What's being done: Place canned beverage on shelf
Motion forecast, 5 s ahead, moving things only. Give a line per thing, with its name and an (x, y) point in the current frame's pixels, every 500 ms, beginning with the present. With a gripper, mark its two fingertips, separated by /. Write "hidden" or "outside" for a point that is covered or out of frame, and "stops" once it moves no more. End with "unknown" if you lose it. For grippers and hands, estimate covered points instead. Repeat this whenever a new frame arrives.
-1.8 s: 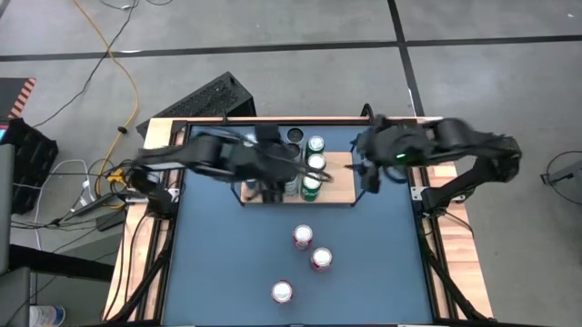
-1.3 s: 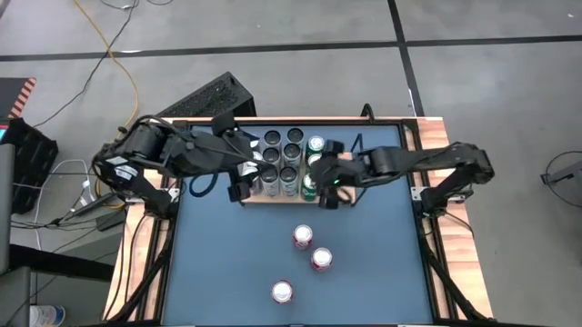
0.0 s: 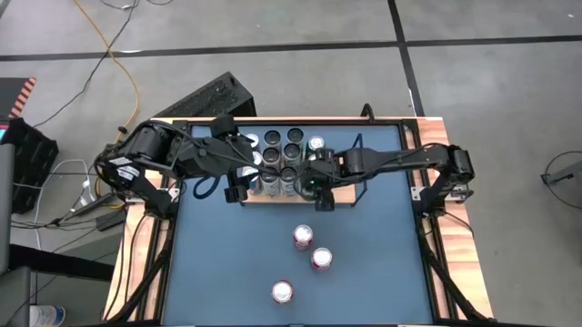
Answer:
robot's left gripper: (257, 142)/(262, 171) (257, 143)/(262, 172) (256, 142)/(261, 172) (254, 143)/(259, 172) (255, 143)/(259, 172) (255, 143)/(259, 172) (257, 142)/(261, 171) (265, 137)/(269, 168) (264, 133)/(270, 164) stops
robot's right gripper: (312, 192)/(313, 174) (313, 194)/(313, 176) (306, 194)/(306, 177) (310, 194)/(310, 176) (317, 193)/(317, 175) (314, 191)/(315, 173) (324, 177)/(331, 160) (331, 165)/(338, 149) (332, 156)/(332, 155) (332, 161)/(332, 160) (325, 160)/(325, 160)

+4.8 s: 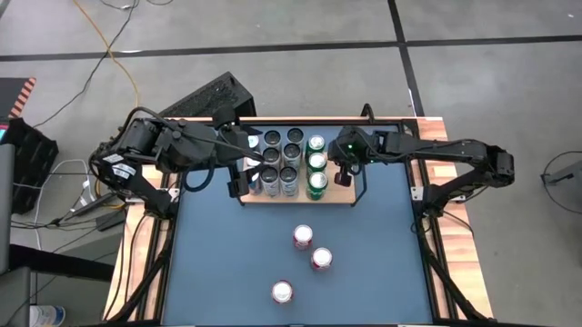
robot's right gripper: (327, 158)/(327, 158) (329, 162)/(329, 162) (328, 181)/(328, 181) (324, 178)/(324, 178) (327, 185)/(327, 185) (322, 181)/(322, 181) (331, 163)/(331, 163) (320, 164)/(320, 164) (331, 152)/(331, 152) (322, 151)/(322, 151) (320, 152)/(320, 152)

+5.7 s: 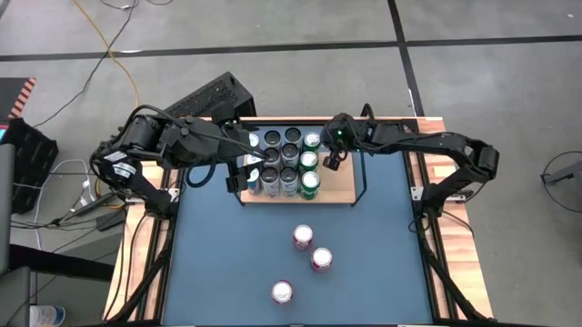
red soda can: (303, 237) (303, 237) (303, 237) (303, 237) (303, 237) (303, 237) (303, 237) (303, 237) (303, 237) (304, 235) (315, 207)
robot's left gripper: (261, 129)/(266, 159) (261, 128)/(266, 158) (260, 128)/(267, 158) (276, 165)/(275, 194) (307, 204)/(302, 229) (315, 224)/(309, 247) (314, 222)/(312, 246) (305, 224)/(305, 247) (308, 230)/(307, 251) (304, 232)/(304, 250) (320, 195)/(321, 215)
robot's right gripper: (321, 142)/(321, 142) (323, 140)/(323, 140) (327, 169)/(327, 169) (352, 224)/(352, 222) (368, 249)/(370, 236) (371, 252)/(373, 239) (378, 253)/(380, 240) (383, 257)/(384, 244) (383, 257)/(384, 243) (382, 255)/(384, 242) (383, 251)/(385, 237)

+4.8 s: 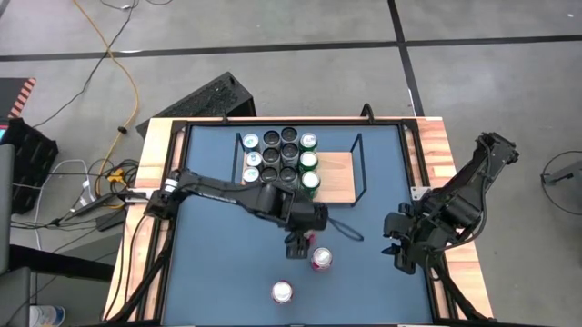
red soda can: (306, 233) (328, 170) (336, 151) (334, 154) (332, 157) stops
robot's left gripper: (311, 219)/(311, 239) (325, 153)/(330, 173) (334, 135)/(339, 152) (333, 142)/(336, 158) (331, 144)/(334, 160) (331, 146)/(334, 164) (331, 146)/(334, 164) (334, 145)/(336, 165) (331, 137)/(335, 157) (327, 123)/(332, 145) (280, 109)/(286, 134)
robot's right gripper: (383, 253)/(385, 239) (383, 250)/(385, 236) (379, 245)/(383, 232) (378, 240)/(382, 228) (377, 239)/(382, 227) (377, 239)/(382, 227) (377, 239)/(382, 227) (377, 239)/(382, 227) (372, 233)/(377, 220) (355, 191)/(359, 179) (341, 163)/(341, 163)

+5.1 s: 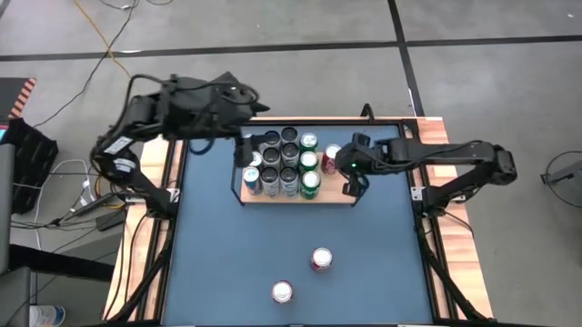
robot's left gripper: (271, 108)/(277, 133) (263, 114)/(269, 139) (262, 116)/(268, 141) (264, 122)/(268, 147) (305, 169)/(304, 193) (327, 214)/(328, 236) (328, 239)/(331, 261) (330, 246)/(332, 269) (329, 246)/(330, 269) (328, 244)/(330, 267) (321, 247)/(325, 268)
robot's right gripper: (339, 166)/(339, 166) (333, 169)/(333, 169) (332, 161)/(332, 161) (329, 157)/(329, 157) (366, 147)/(366, 147) (383, 153)/(383, 153) (384, 154)/(384, 154) (385, 157)/(385, 157) stops

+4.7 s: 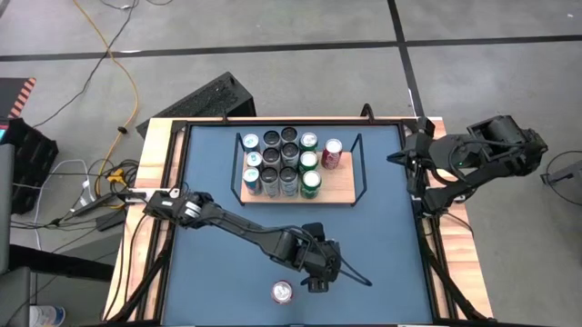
red soda can: hidden hidden hidden (336, 206) (336, 200) (335, 190) (334, 180) stops
robot's left gripper: (328, 248)/(330, 270) (319, 247)/(322, 266) (330, 232)/(333, 250) (341, 206)/(343, 225) (345, 180)/(348, 198) (340, 160)/(344, 177) (339, 166)/(342, 182) (338, 167)/(341, 183) (338, 165)/(341, 184) stops

